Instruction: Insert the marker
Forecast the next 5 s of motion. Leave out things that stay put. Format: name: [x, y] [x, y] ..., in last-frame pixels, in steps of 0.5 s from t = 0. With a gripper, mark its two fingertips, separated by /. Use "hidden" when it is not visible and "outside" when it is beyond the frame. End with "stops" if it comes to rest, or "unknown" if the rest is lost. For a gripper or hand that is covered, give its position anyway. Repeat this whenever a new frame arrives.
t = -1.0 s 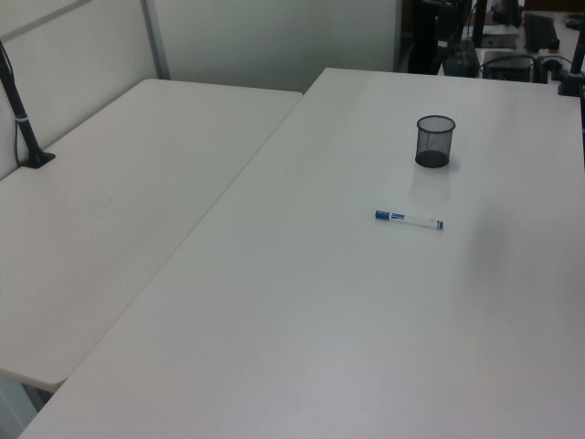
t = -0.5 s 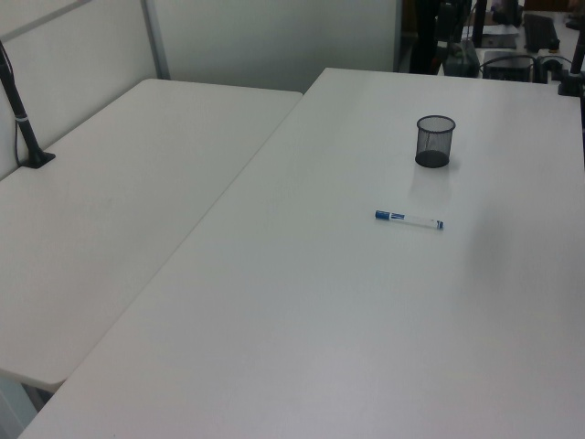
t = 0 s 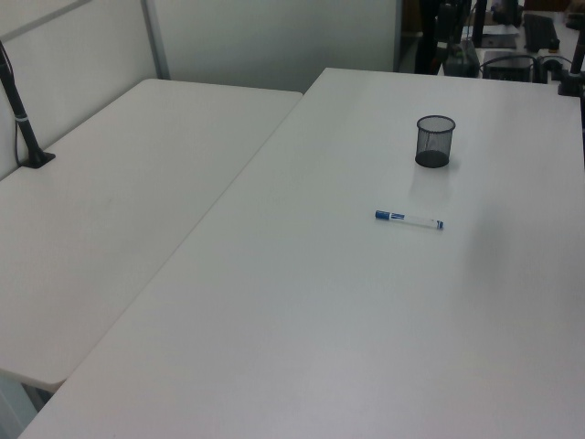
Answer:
blue and white marker: [409, 219] [409, 219] [409, 219] [409, 219] [409, 219] [409, 219] [403, 216] [399, 156] [414, 94] [422, 90] [424, 97]
gripper: [454, 43]/[441, 59] [449, 61]/[447, 80] [429, 111]/[423, 135] [411, 159]/[404, 183] [393, 193]/[384, 216] [385, 210]/[378, 226] [378, 212]/[376, 216] [373, 144]/[370, 147] [393, 78]/[389, 81] [403, 69]/[399, 71] [411, 77]/[407, 80]

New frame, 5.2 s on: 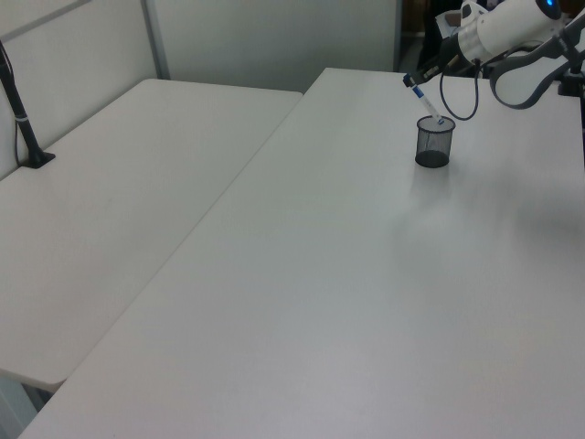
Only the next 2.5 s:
blue and white marker: [424, 101] [425, 116] [431, 130] stops
gripper: [409, 80]/[406, 83] [407, 89]/[404, 92] [417, 79]/[405, 91] [425, 67]/[405, 81] [432, 45]/[409, 59] [457, 45]/[433, 59]

